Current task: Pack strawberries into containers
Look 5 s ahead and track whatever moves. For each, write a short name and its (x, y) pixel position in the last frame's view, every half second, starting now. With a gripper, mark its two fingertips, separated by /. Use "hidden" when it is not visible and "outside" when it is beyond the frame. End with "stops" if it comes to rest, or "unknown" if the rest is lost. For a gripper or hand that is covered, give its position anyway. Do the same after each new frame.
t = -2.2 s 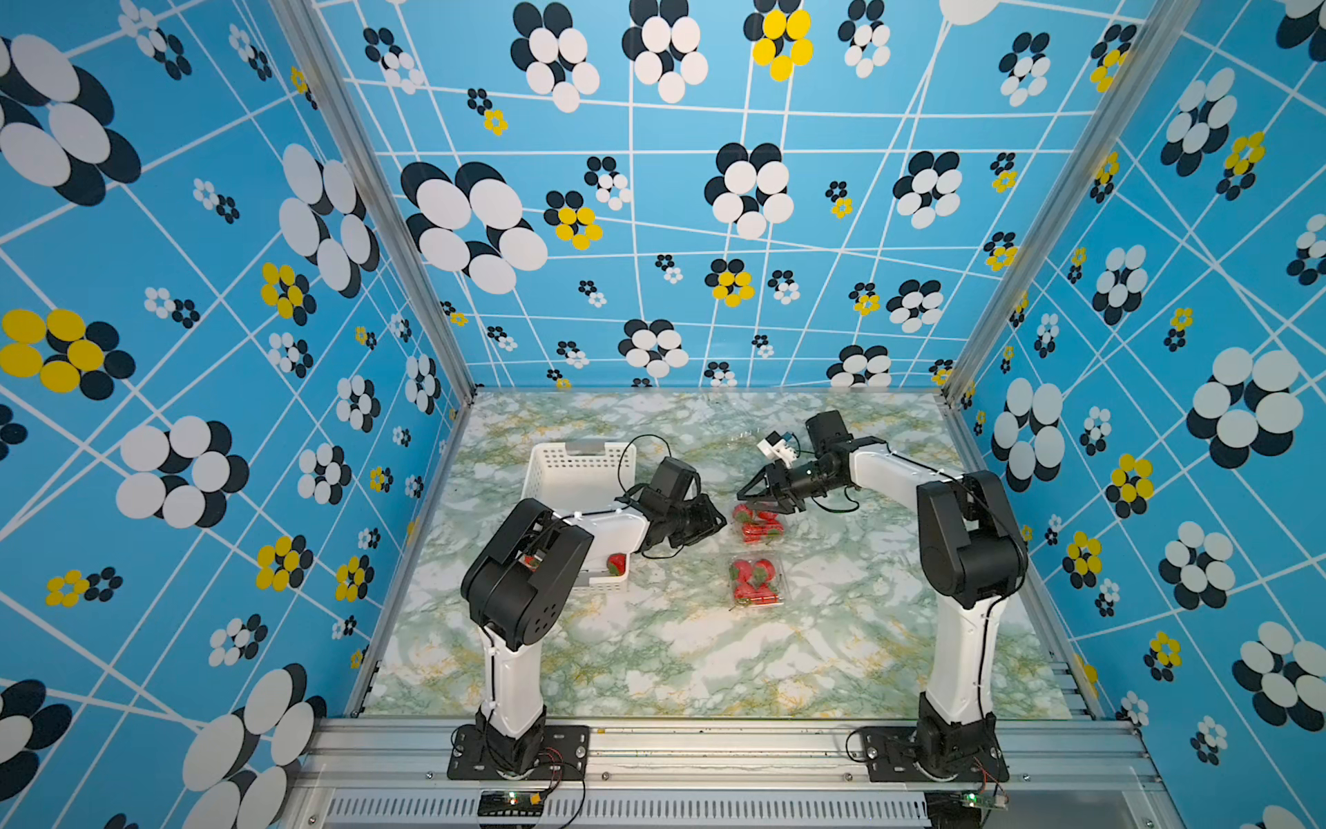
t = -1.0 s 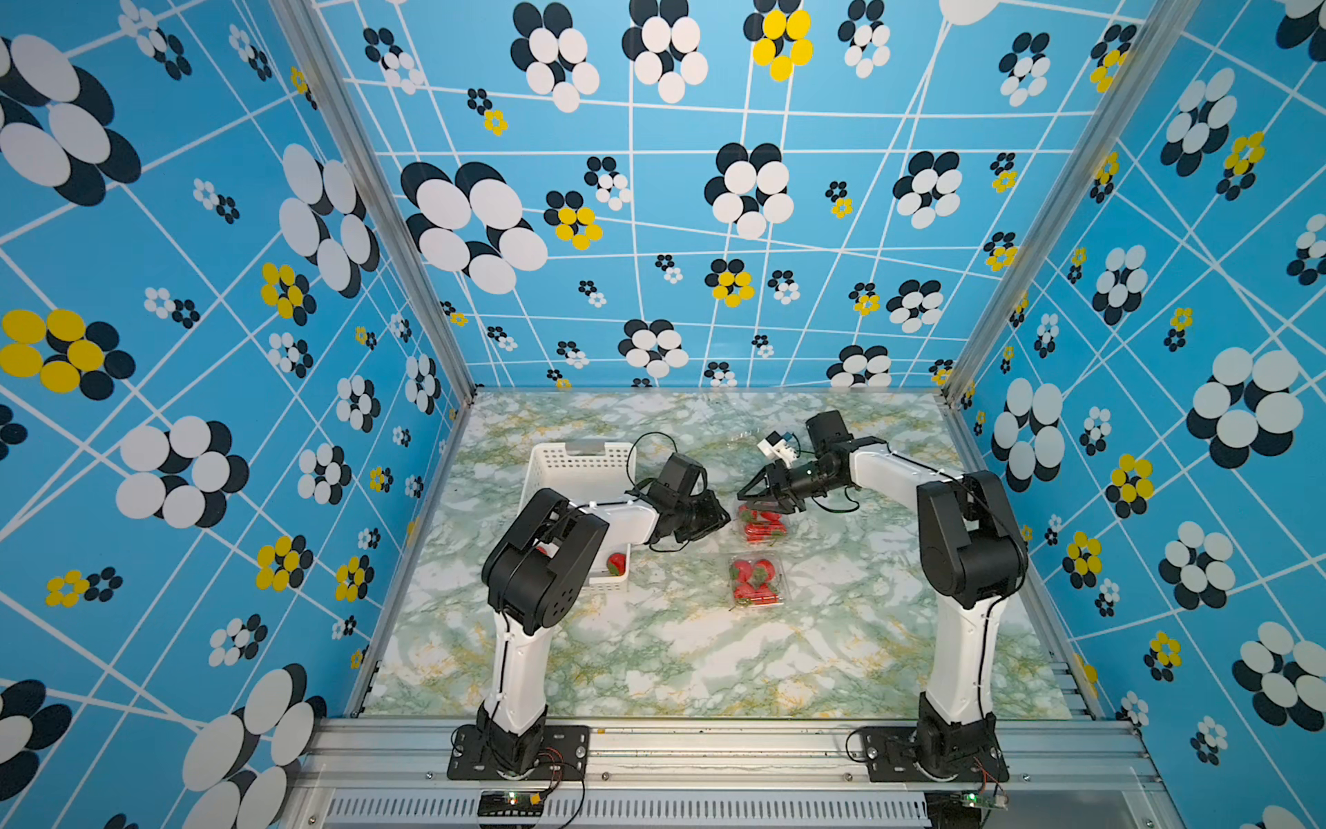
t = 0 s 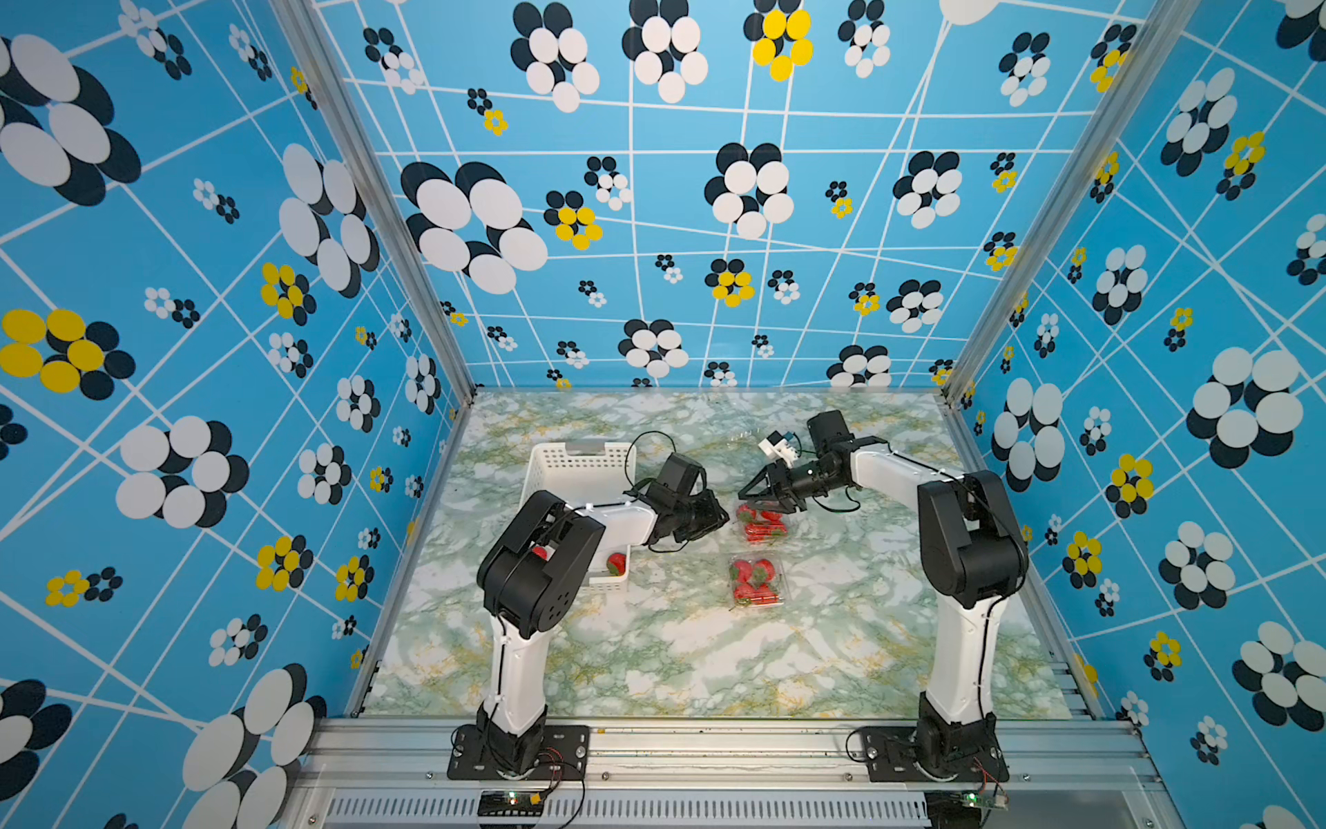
robot's left gripper: (718, 523)/(728, 517) (719, 520)/(729, 515) (721, 519)/(731, 514) (725, 518)/(735, 513) (724, 524)/(734, 518) (727, 526)/(737, 521) (723, 530)/(734, 524) (725, 521)/(737, 513) (726, 514)/(738, 506) (733, 511)/(745, 503) (742, 497)/(753, 489)

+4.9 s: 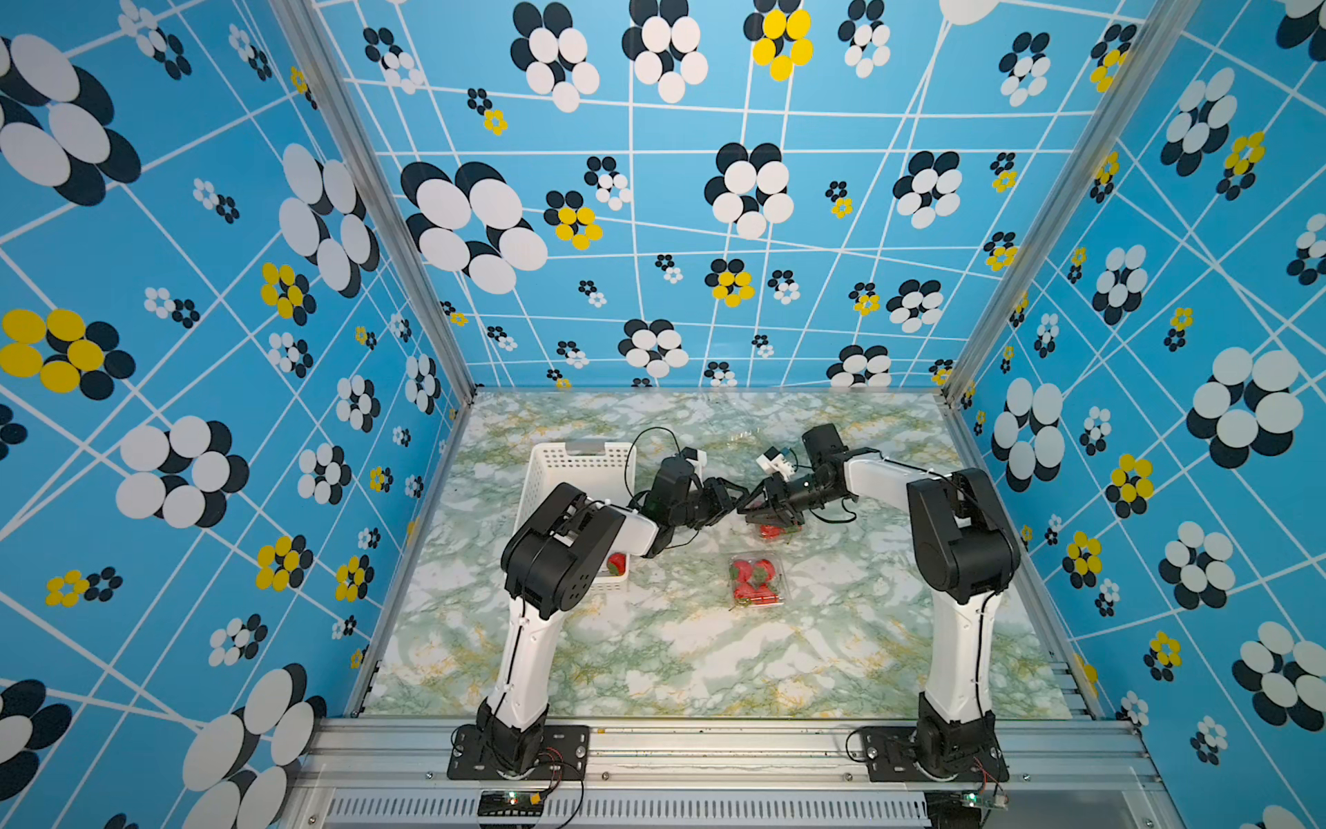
robot's left gripper: (739, 500)/(749, 493) (744, 497)/(754, 489) (741, 500)/(754, 490) (745, 498)/(758, 488) (746, 499)/(759, 490) (749, 500)/(760, 492) (751, 500)/(760, 494) (752, 502)/(758, 498) (743, 510)/(757, 499) (746, 525)/(761, 515) (759, 539)/(774, 530)
robot's right gripper: (738, 511)/(747, 520) (738, 512)/(747, 520) (739, 512)/(747, 520) (739, 513)/(748, 521) (740, 513)/(748, 522) (740, 514)/(749, 522) (741, 514)/(749, 523) (741, 516)/(749, 525) (747, 514)/(756, 523) (757, 493)/(766, 502) (766, 511)/(774, 519)

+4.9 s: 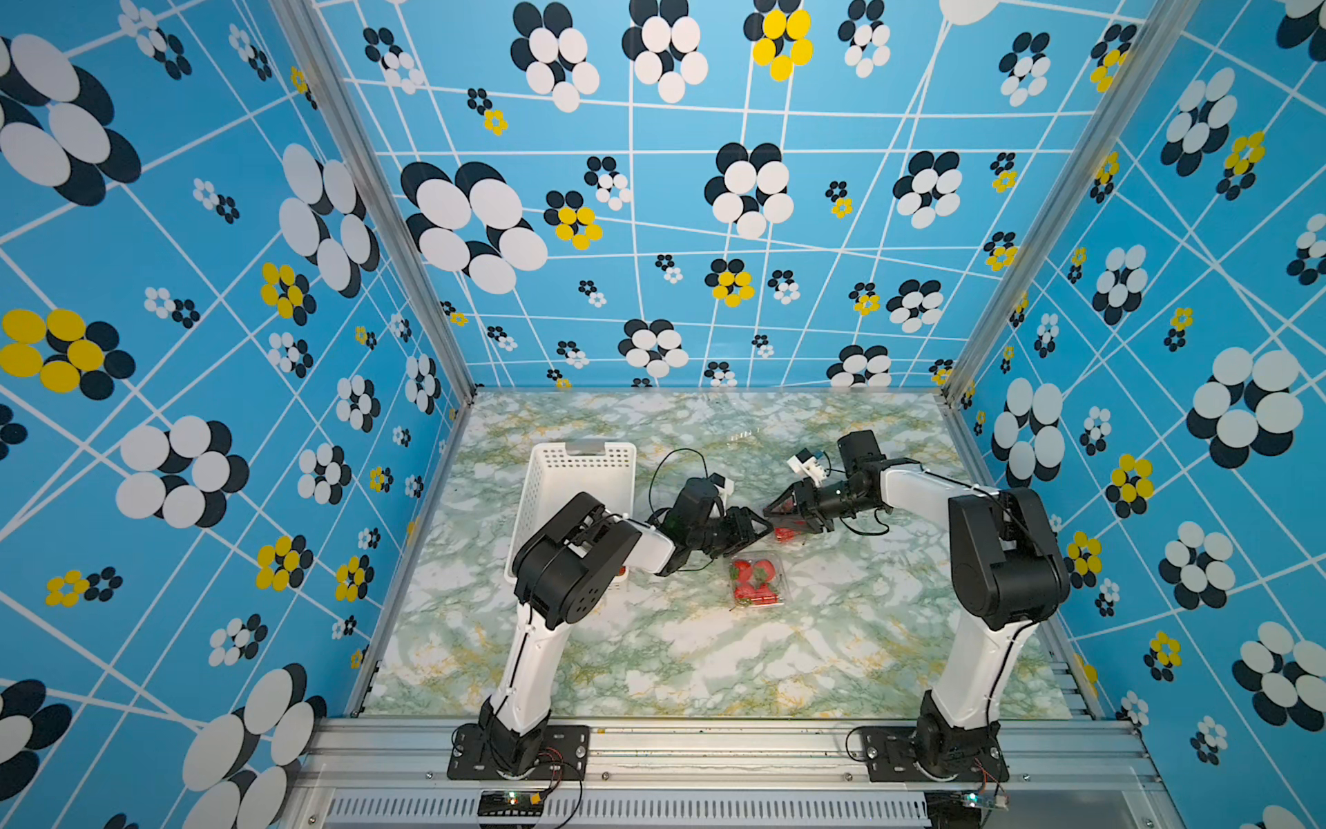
robot's left gripper: (757, 537)/(773, 528) (767, 547)/(783, 539) (772, 545)/(785, 538) (775, 541)/(784, 536) (777, 539)/(783, 536) (775, 540)/(785, 535) (777, 537)/(785, 533) (772, 541)/(787, 534) (757, 534)/(771, 525) (723, 479)/(739, 470) (687, 448)/(704, 438)
robot's right gripper: (765, 514)/(774, 523) (774, 514)/(783, 523) (775, 514)/(783, 522) (775, 516)/(783, 524) (774, 515)/(782, 523) (774, 514)/(782, 522) (774, 512)/(783, 520) (773, 500)/(782, 508) (773, 486)/(782, 494) (778, 424)/(794, 432) (741, 430)/(754, 434)

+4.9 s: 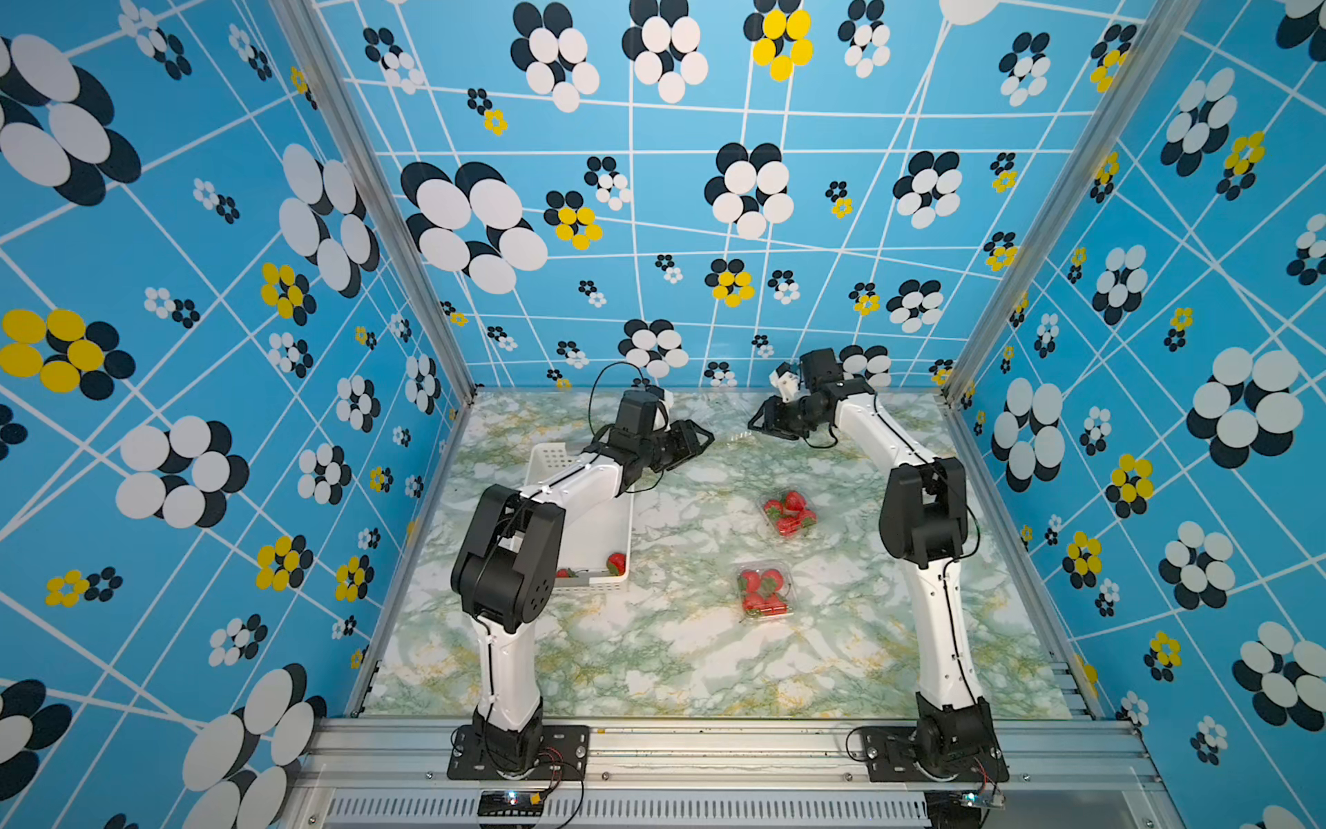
robot's left gripper: (696, 446)/(713, 436) (638, 454)/(655, 442) (610, 484)/(628, 471) (586, 491)/(604, 477) (571, 503)/(590, 488) (562, 511)/(581, 495) (527, 517)/(546, 496) (531, 524)/(549, 506) (589, 547)/(612, 533) (606, 563)/(630, 550) (613, 570)/(634, 558)
robot's right gripper: (750, 425)/(763, 430) (743, 445)/(755, 447) (735, 465)/(747, 466) (715, 492)/(727, 491) (680, 528)/(693, 527) (662, 528)/(687, 522) (608, 514)/(627, 504) (597, 547)/(616, 537) (641, 484)/(665, 472) (678, 496)/(702, 488) (678, 493)/(702, 486)

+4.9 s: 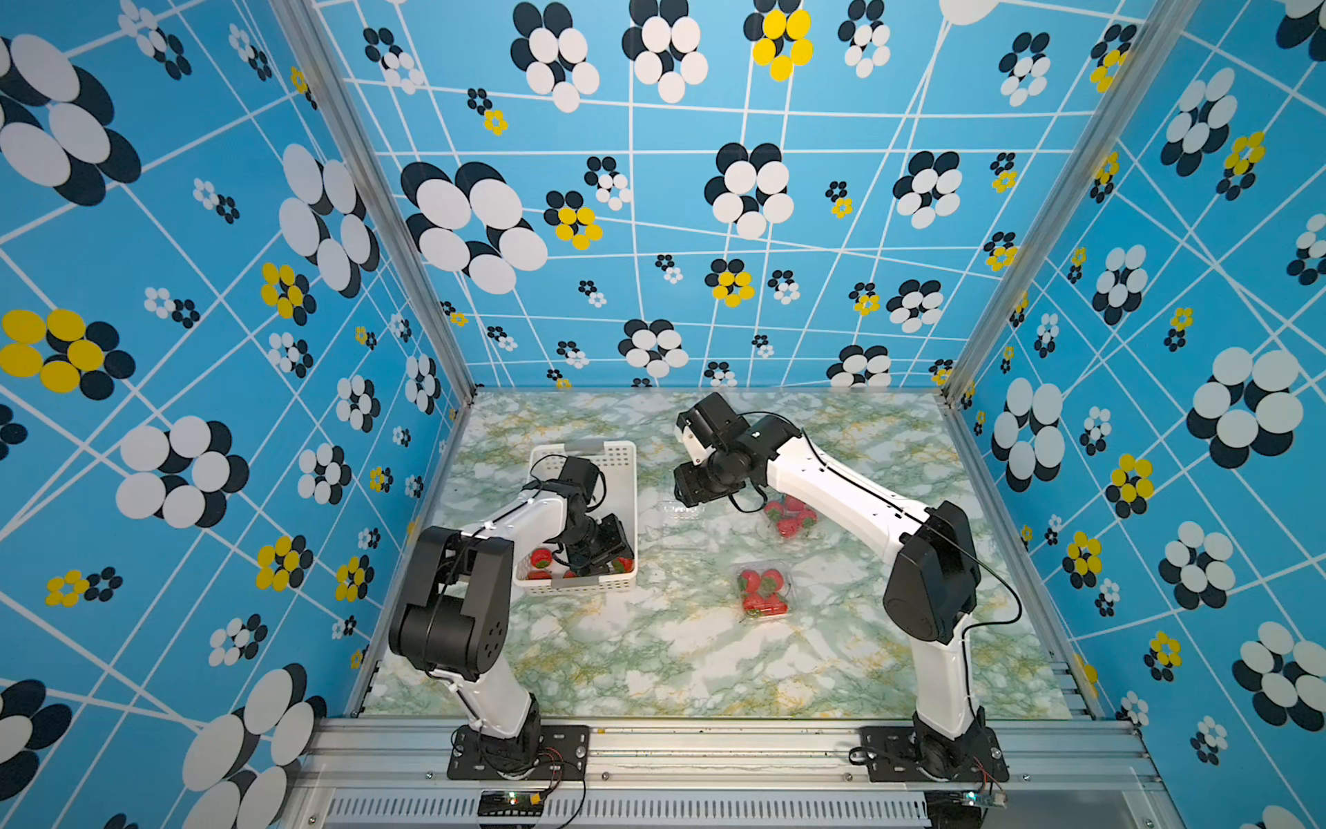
red strawberry: (624, 562) (624, 562) (626, 537) (675, 506) (684, 520) stops
robot's left gripper: (611, 569)/(633, 556) (617, 565)/(633, 556) (609, 526)/(625, 516) (670, 503)/(686, 497) (678, 521)/(695, 516) (676, 529)/(699, 523) (646, 488)/(676, 481) (550, 544)/(580, 532) (565, 577)/(595, 567) stops
robot's right gripper: (677, 495)/(701, 488) (680, 493)/(702, 487) (682, 491)/(705, 485) (754, 488)/(777, 488) (763, 495)/(787, 495) (763, 497)/(787, 497) (760, 498)/(784, 498) (734, 502)/(757, 501) stops

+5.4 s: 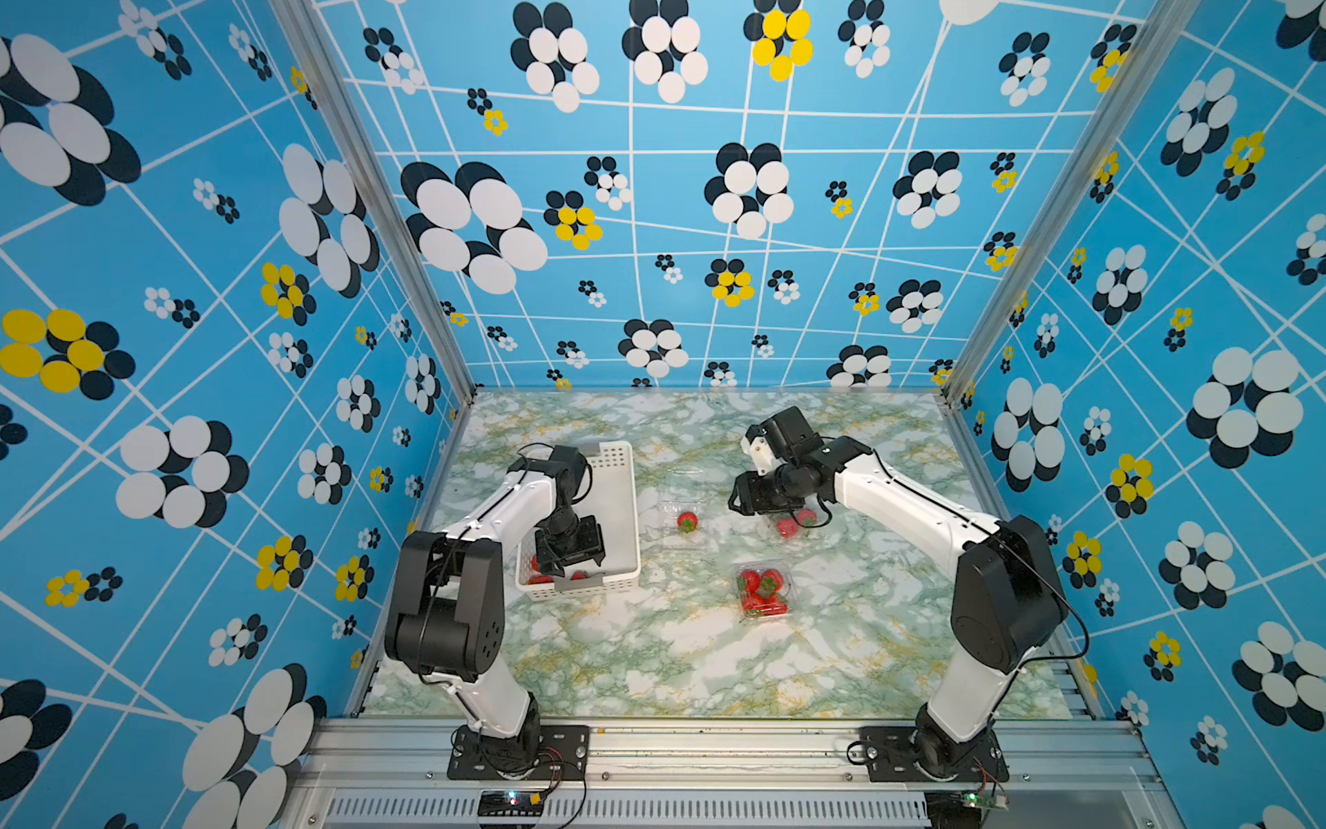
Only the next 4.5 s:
red strawberry: (578, 576) (578, 576) (580, 576) hidden hidden (586, 551) (605, 531) (669, 522) (680, 532) (683, 530)
robot's left gripper: (566, 574)/(599, 564) (561, 587)/(592, 582) (568, 589)/(597, 587) (576, 589)/(595, 588) (579, 584)/(598, 583) (584, 556)/(602, 554) (602, 533)/(620, 531) (666, 523)/(685, 525) (680, 531)/(697, 533) (678, 532)/(695, 534)
robot's right gripper: (730, 505)/(753, 504) (730, 505)/(753, 504) (730, 505)/(753, 504) (730, 505)/(753, 504) (731, 505)/(753, 503) (738, 499)/(760, 498) (752, 488)/(775, 488) (778, 498)/(802, 499) stops

